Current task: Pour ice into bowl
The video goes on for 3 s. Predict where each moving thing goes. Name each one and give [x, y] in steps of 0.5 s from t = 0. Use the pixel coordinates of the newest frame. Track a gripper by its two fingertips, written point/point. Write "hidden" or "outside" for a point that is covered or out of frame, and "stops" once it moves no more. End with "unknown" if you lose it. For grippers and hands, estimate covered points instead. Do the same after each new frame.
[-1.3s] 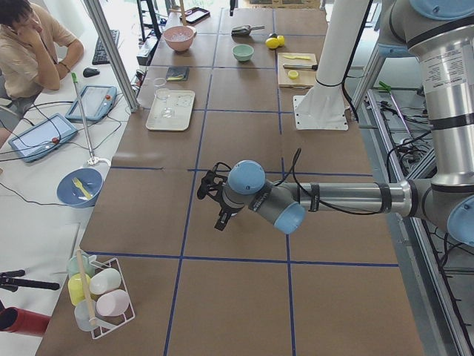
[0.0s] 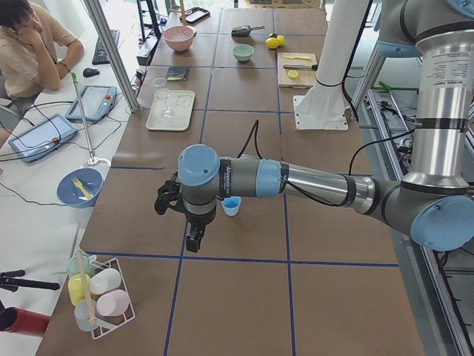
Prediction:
robot's left gripper: [196, 247]/[206, 219] [204, 249]/[213, 222] [201, 249]/[212, 223] [206, 254]/[216, 227] [209, 256]/[219, 230] [209, 263]/[219, 236] [209, 268]/[219, 242]
robot's right gripper: [237, 6]/[236, 1] [239, 9]/[238, 4] [239, 13]/[238, 8] stops

